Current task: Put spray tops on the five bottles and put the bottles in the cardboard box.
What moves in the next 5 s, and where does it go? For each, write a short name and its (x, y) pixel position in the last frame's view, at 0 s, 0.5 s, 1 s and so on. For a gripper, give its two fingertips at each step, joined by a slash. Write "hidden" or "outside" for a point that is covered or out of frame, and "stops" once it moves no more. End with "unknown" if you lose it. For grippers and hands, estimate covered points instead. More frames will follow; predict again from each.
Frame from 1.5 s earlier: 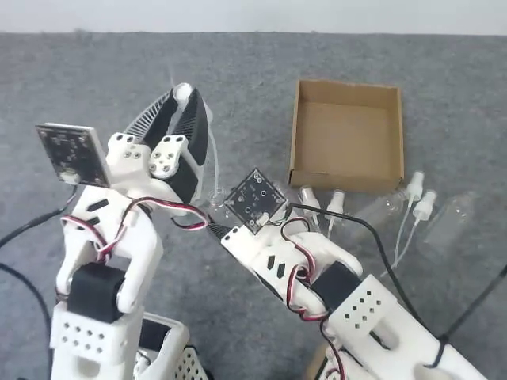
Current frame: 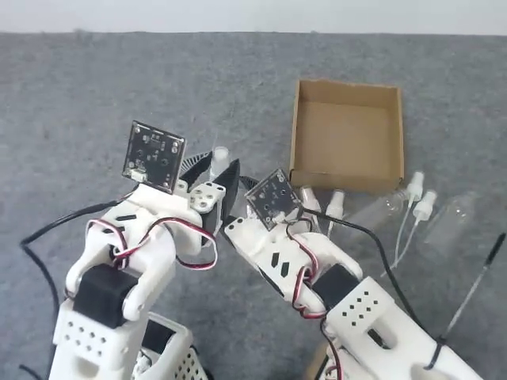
white spray top: (220, 172) (224, 174) (228, 176) (231, 178) (239, 156) (248, 135) (256, 113) (287, 101) (326, 69) (324, 73) (324, 78)
clear plastic bottle: (237, 207) (241, 205) (245, 204) (249, 203) (255, 185) (260, 168) (266, 150) (291, 134) (324, 100) stops
left gripper: (213, 151)/(238, 159) (204, 144)/(233, 151) (195, 136)/(227, 142) (186, 128)/(221, 134) (196, 141)/(236, 153) (207, 155)/(250, 172) (217, 168)/(265, 192) (217, 166)/(260, 187) (210, 165)/(234, 174) (202, 165)/(207, 165) (202, 165)/(207, 165)
right gripper: (216, 212)/(238, 177) (217, 206)/(240, 175) (217, 201)/(242, 173) (218, 195)/(244, 172) (224, 175)/(255, 155) (229, 156)/(265, 137) (235, 136)/(276, 120) (263, 116)/(304, 105) (302, 78)/(339, 73) (306, 80)/(336, 77) (306, 86)/(335, 82)

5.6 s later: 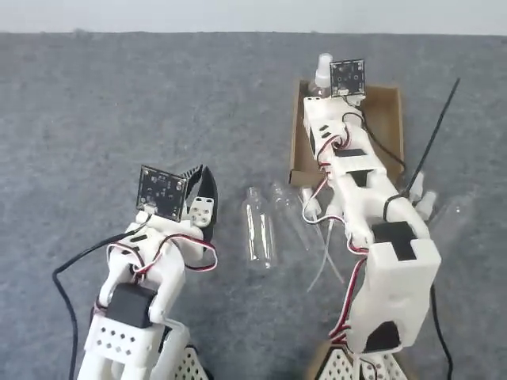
white spray top: (322, 80) (330, 80) (333, 85) (334, 86) hidden (334, 86) stops
clear plastic bottle: (320, 104) (325, 105) (328, 109) (329, 111) hidden (329, 111) stops
clear plastic bottle: (448, 225) (448, 225) (448, 225) (448, 225) (448, 225) (448, 225) (448, 225) hidden (467, 226) (478, 234) (478, 234)
left gripper: (202, 165)/(207, 165) (202, 165)/(207, 165) (202, 165)/(207, 165) (202, 165)/(207, 165) (201, 165)/(206, 165) (200, 165)/(205, 165) (200, 165)/(205, 165) (211, 170)/(216, 171) (269, 199)/(274, 202) (323, 228)/(327, 231) (295, 216)/(304, 221)
right gripper: (305, 89)/(334, 85) (308, 86)/(342, 83) (309, 85)/(347, 83) (311, 77)/(348, 75) (320, 71)/(359, 69) (358, 100)/(399, 99) (445, 167)/(483, 176) (444, 206)/(477, 219) (447, 228)/(479, 240) (459, 240)/(489, 253) (459, 240)/(489, 253)

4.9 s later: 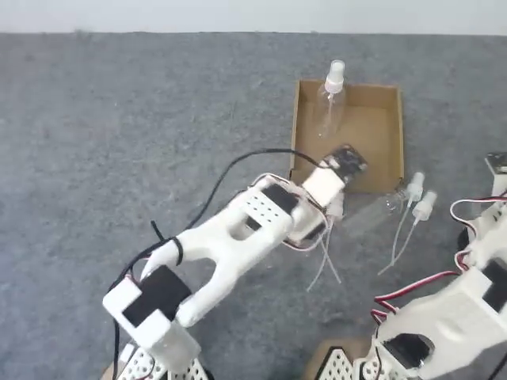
white spray top: (314, 218) (317, 219) (327, 223) (323, 222) (299, 212) (276, 202) (245, 189) (196, 168) (194, 171) (184, 184) (162, 179)
left gripper: (299, 219)/(303, 222) (285, 205)/(309, 219) (292, 209)/(319, 220) (297, 212)/(310, 213) (274, 202)/(287, 203) (252, 192)/(264, 193) (221, 180)/(233, 181) (169, 163)/(183, 164) (169, 159)/(188, 154) (168, 165)/(187, 164) (155, 165)/(177, 170)

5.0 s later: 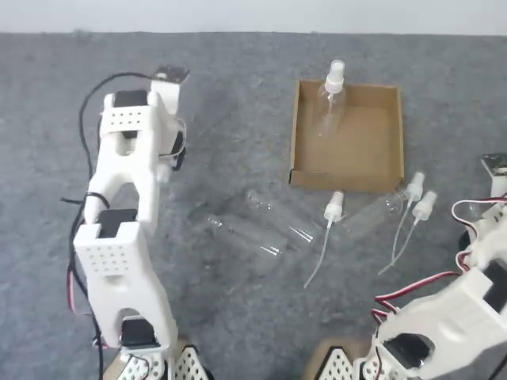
white spray top: (162, 179) (172, 216) (175, 223) hidden hidden hidden hidden hidden hidden hidden (144, 128)
clear plastic bottle: (475, 233) (477, 233) (478, 233) hidden hidden hidden hidden hidden hidden hidden (262, 223)
left gripper: (155, 165)/(177, 170) (169, 197)/(185, 205) (173, 204)/(186, 211) (167, 202)/(178, 208) (157, 201)/(168, 206) (158, 209)/(169, 213) (158, 212)/(170, 215) (158, 205)/(170, 208) (154, 168)/(169, 171) (137, 128)/(160, 128) (129, 95)/(157, 92)
right gripper: (460, 240)/(487, 251) (462, 239)/(487, 250) (463, 240)/(486, 249) (466, 234)/(489, 244) (468, 226)/(492, 235) (461, 217)/(486, 226) (460, 227)/(487, 235) (462, 223)/(488, 231) (457, 193)/(481, 200) (335, 213)/(360, 204) (236, 230)/(260, 207)

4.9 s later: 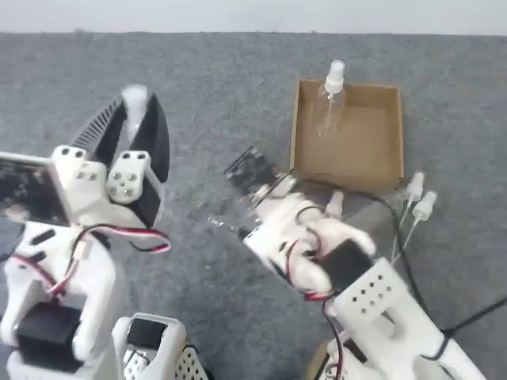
white spray top: (139, 129) (160, 126) (181, 123) (176, 125) (191, 130) (211, 147) (222, 164) (233, 180) (236, 178) (238, 185) (231, 188)
clear plastic bottle: (265, 222) (251, 226) (238, 229) (238, 229) (238, 228) (241, 226) (246, 221) (251, 215) (251, 215) (253, 219) (248, 218)
left gripper: (124, 96)/(153, 93) (146, 90)/(174, 88) (168, 85)/(196, 83) (162, 90)/(191, 88) (179, 100)/(206, 97) (197, 119)/(222, 118) (188, 123)/(217, 124) (179, 127)/(212, 131) (194, 134)/(219, 136) (193, 135)/(217, 139) (179, 131)/(214, 137)
right gripper: (238, 230)/(263, 207) (225, 230)/(250, 205) (211, 230)/(236, 203) (211, 230)/(236, 203) (211, 230)/(236, 203) (213, 229)/(239, 201) (218, 218)/(248, 195) (223, 207)/(257, 188) (223, 207)/(257, 188) (226, 212)/(259, 193) (221, 209)/(248, 187)

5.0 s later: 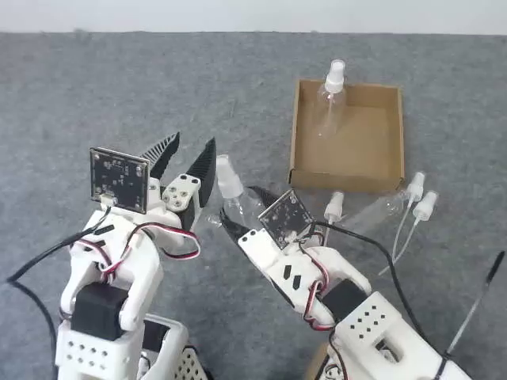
white spray top: (231, 188) (232, 187) (233, 187) (240, 156) (236, 112) (219, 128) (261, 129) (364, 87) (386, 56) (387, 66) (386, 68)
clear plastic bottle: (248, 218) (249, 217) (251, 216) (256, 189) (250, 150) (233, 163) (266, 161) (359, 117) (378, 84) (377, 91) (376, 93)
left gripper: (179, 131)/(214, 137) (186, 143)/(217, 149) (193, 155)/(220, 161) (198, 172)/(226, 181) (208, 188)/(247, 204) (211, 184)/(250, 207) (210, 186)/(250, 203) (211, 188)/(246, 203) (211, 189)/(215, 191) stops
right gripper: (221, 209)/(248, 187) (221, 208)/(248, 186) (221, 208)/(249, 186) (227, 180)/(259, 161) (223, 144)/(260, 131) (208, 158)/(243, 141) (237, 148)/(276, 135) (342, 105)/(378, 102) (363, 68)/(397, 70) (365, 77)/(395, 80) (364, 78)/(394, 82)

